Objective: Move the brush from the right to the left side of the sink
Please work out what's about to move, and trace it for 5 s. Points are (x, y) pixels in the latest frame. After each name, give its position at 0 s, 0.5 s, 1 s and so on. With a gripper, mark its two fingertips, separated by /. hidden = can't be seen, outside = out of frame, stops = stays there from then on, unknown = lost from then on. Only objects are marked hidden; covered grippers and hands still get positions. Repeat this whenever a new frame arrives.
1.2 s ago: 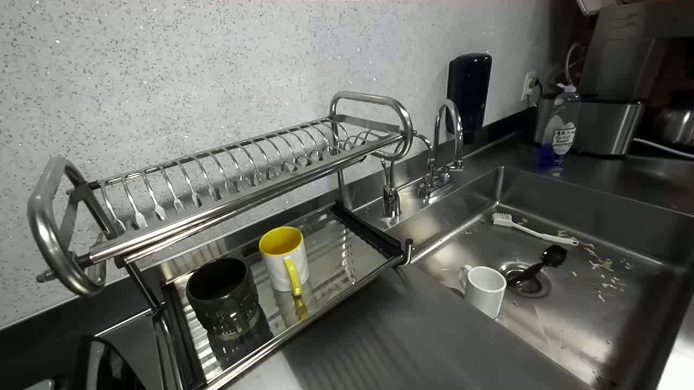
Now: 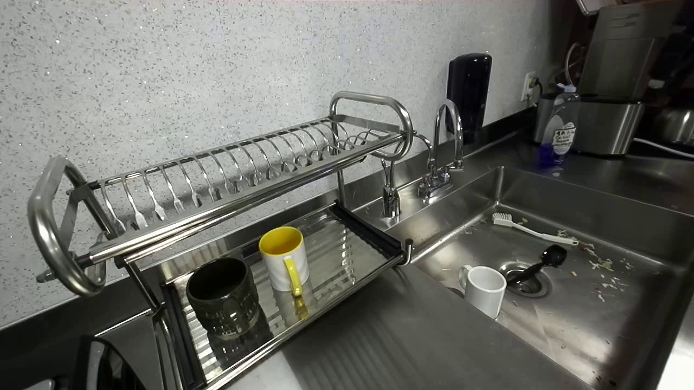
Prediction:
gripper: (665, 93)/(648, 100) (621, 144)/(601, 154) (602, 170)/(581, 180) (589, 172)/(570, 184) (571, 204)/(558, 220) (556, 213)/(544, 230) (547, 217)/(537, 234) (545, 218)/(534, 234) (542, 225)/(533, 238) (537, 230)/(534, 234) (533, 230)/(531, 232)

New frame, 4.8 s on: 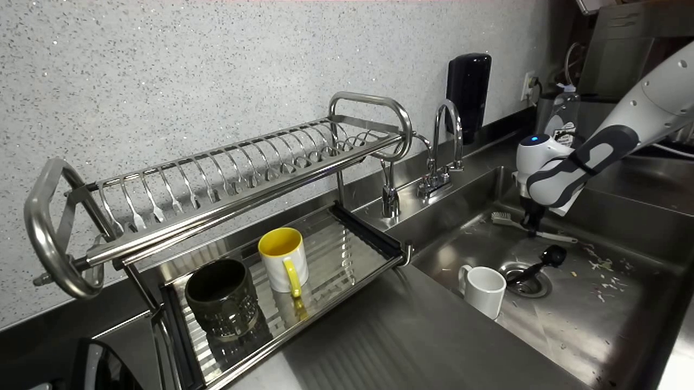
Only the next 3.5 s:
white dish brush: (532, 229) (530, 227) (534, 236) (548, 252) (556, 268) (553, 297) (549, 325) (548, 340)
gripper: (535, 230)/(534, 233) (531, 226)/(530, 229) (538, 235)/(539, 238) (564, 255)/(567, 259) (564, 268)/(568, 272) (559, 319)/(565, 323) (546, 324)/(564, 337) (546, 300)/(590, 331)

